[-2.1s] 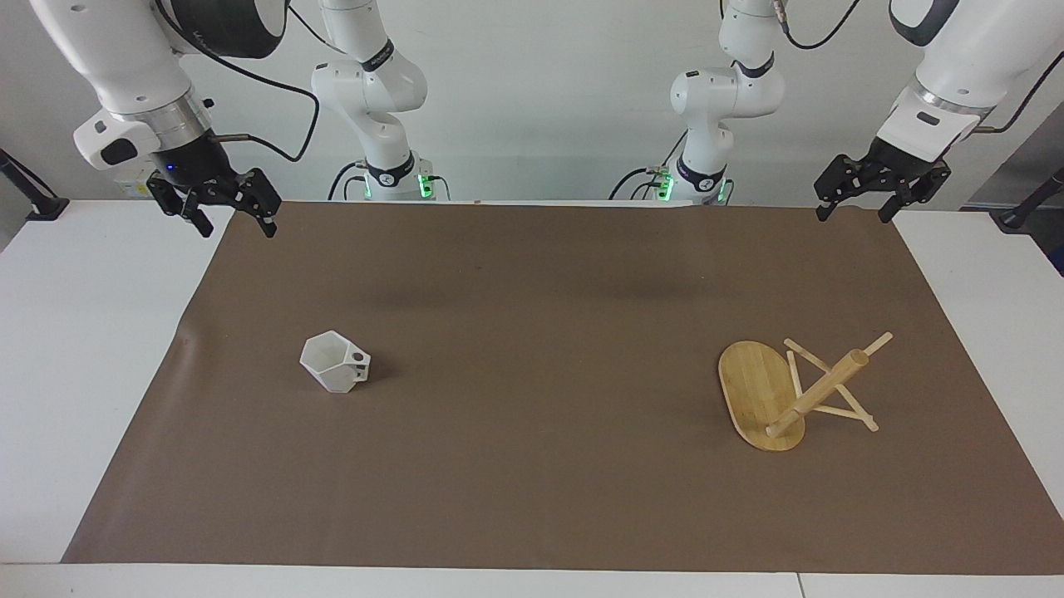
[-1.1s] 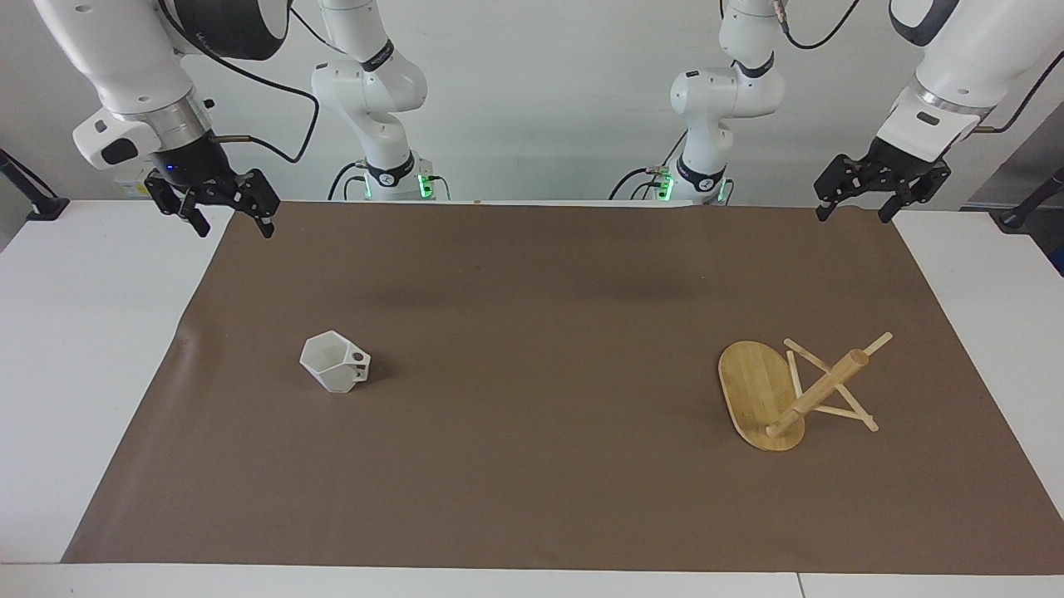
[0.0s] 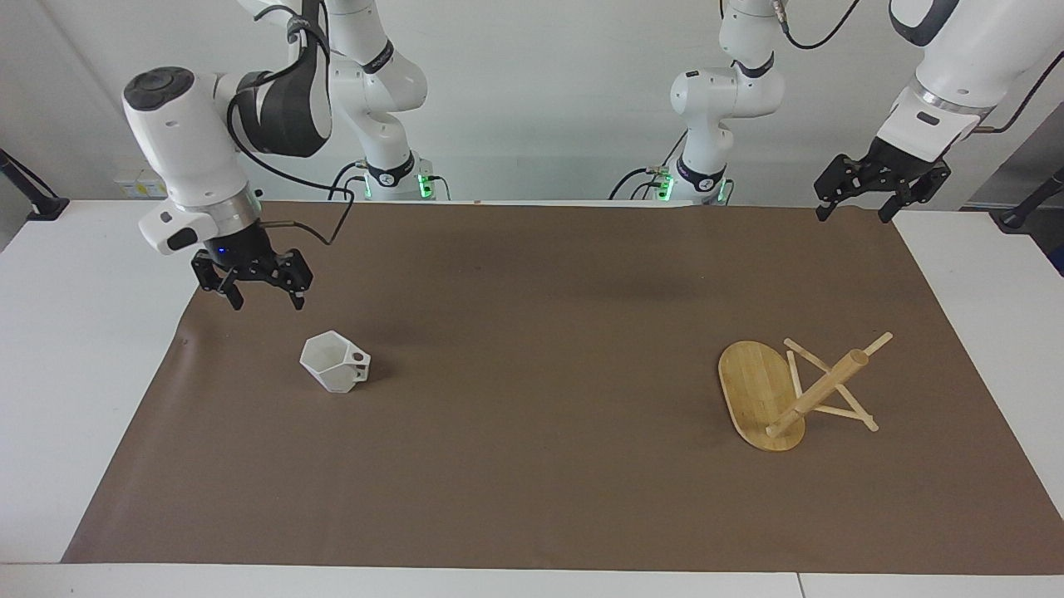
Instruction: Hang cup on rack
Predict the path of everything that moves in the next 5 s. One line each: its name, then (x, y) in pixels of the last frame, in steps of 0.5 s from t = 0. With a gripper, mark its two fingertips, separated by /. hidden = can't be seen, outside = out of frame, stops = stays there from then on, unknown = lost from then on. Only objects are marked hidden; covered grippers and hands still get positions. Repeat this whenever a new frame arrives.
white hexagonal cup: (336, 360) (336, 360) (336, 360) (336, 360) (335, 363) (335, 369) (337, 373) (351, 368) (404, 349) (493, 312) (579, 267)
robot's left gripper: (825, 215)/(883, 216) (825, 215)/(883, 216) (825, 215)/(883, 216) (825, 215)/(883, 216) (825, 215)/(883, 216) (824, 215)/(883, 216) (825, 215)/(883, 216) (823, 215)/(882, 216) (824, 216)/(882, 216) (825, 217)/(881, 214) (809, 226)/(848, 208)
robot's right gripper: (241, 307)/(298, 307) (258, 352)/(311, 352) (274, 365)/(326, 364) (279, 371)/(330, 370) (284, 373)/(328, 372) (299, 375)/(316, 375) (313, 375)/(314, 375) (318, 372)/(320, 372) (378, 355)/(380, 355) (457, 335)/(459, 333) (567, 274)/(569, 272)

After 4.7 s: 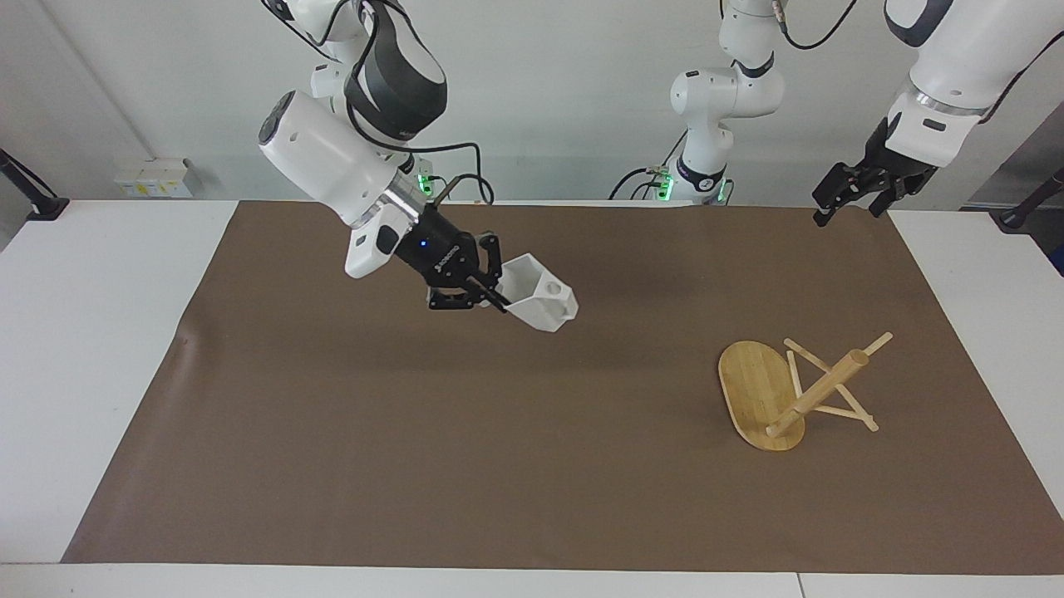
white hexagonal cup: (535, 292) (609, 250) (637, 225) (655, 208) stops
robot's left gripper: (823, 220)/(875, 212) (798, 229)/(825, 207) (759, 248)/(760, 212) (734, 253)/(722, 208) (724, 246)/(706, 197) (721, 251)/(695, 200) (699, 255)/(674, 203) (682, 251)/(661, 200) (675, 246)/(658, 205) stops
robot's right gripper: (504, 310)/(506, 308) (581, 264)/(582, 262) (620, 234)/(621, 231) (626, 228)/(627, 226) (628, 226)/(629, 224) (629, 228)/(630, 226) (627, 230)/(628, 228) (627, 231)/(628, 228) (626, 231)/(627, 229) (626, 231)/(627, 229) (613, 250)/(633, 208)

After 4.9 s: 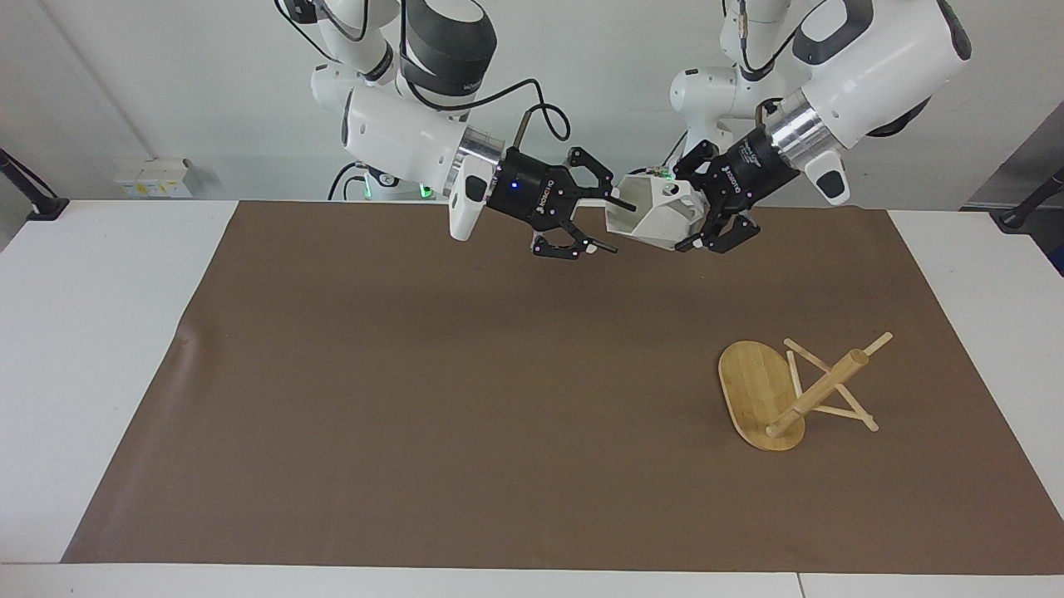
white hexagonal cup: (655, 211) (657, 213) (674, 249) (712, 282) (738, 308) (747, 327) (753, 349) (762, 362) (779, 371) (790, 379) (798, 384)
robot's left gripper: (679, 248)/(661, 208) (680, 249)/(662, 210) (703, 276)/(677, 239) (730, 300)/(695, 269) (763, 314)/(723, 290) (763, 327)/(723, 307) (768, 349)/(727, 332) (773, 360)/(732, 345) (784, 369)/(744, 356) (794, 374)/(755, 364) (804, 376)/(766, 368)
robot's right gripper: (617, 247)/(633, 212) (589, 269)/(619, 209) (486, 326)/(529, 276) (360, 360)/(416, 327) (312, 333)/(369, 316) (277, 295)/(334, 285) (240, 253)/(297, 249) (218, 238)/(274, 238) (209, 236)/(266, 238) stops

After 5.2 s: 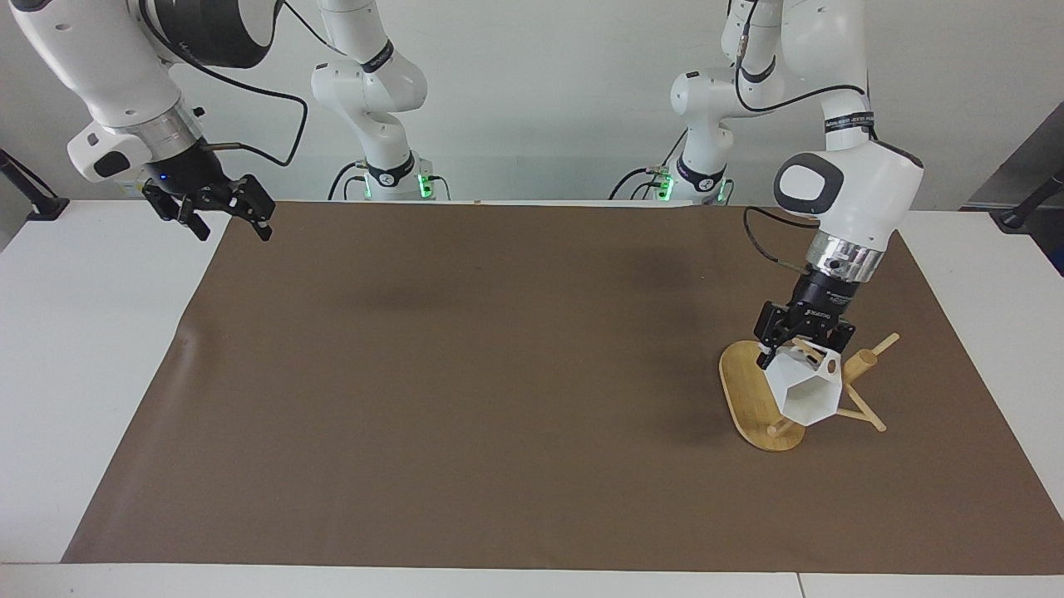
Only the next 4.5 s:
robot's left gripper: (803, 376)/(766, 368) (806, 375)/(760, 364) (795, 368)/(744, 350) (801, 339)/(749, 307) (794, 301)/(769, 263) (788, 276)/(813, 251) (789, 232)/(839, 229) (803, 206)/(858, 206) (818, 211)/(875, 209) (811, 209)/(868, 207)

